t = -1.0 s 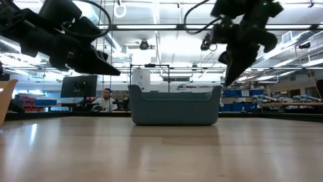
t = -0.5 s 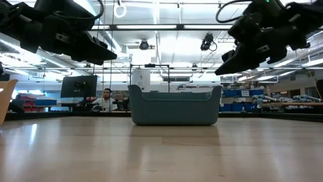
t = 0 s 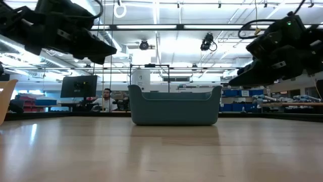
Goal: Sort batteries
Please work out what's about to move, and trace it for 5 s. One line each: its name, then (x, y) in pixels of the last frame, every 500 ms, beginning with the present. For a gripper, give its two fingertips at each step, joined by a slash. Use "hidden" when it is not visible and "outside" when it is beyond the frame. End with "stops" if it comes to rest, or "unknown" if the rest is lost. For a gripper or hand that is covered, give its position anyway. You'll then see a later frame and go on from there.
robot's left gripper: (117, 51)/(117, 50) (95, 45)/(95, 45) (82, 51)/(82, 51) (83, 52)/(82, 52) (86, 47)/(86, 47) (88, 53)/(88, 52) stops
robot's right gripper: (229, 83)/(229, 83) (236, 75)/(236, 75) (242, 70)/(242, 70) (254, 48)/(254, 48) (250, 46)/(250, 46) (247, 54)/(247, 54) stops

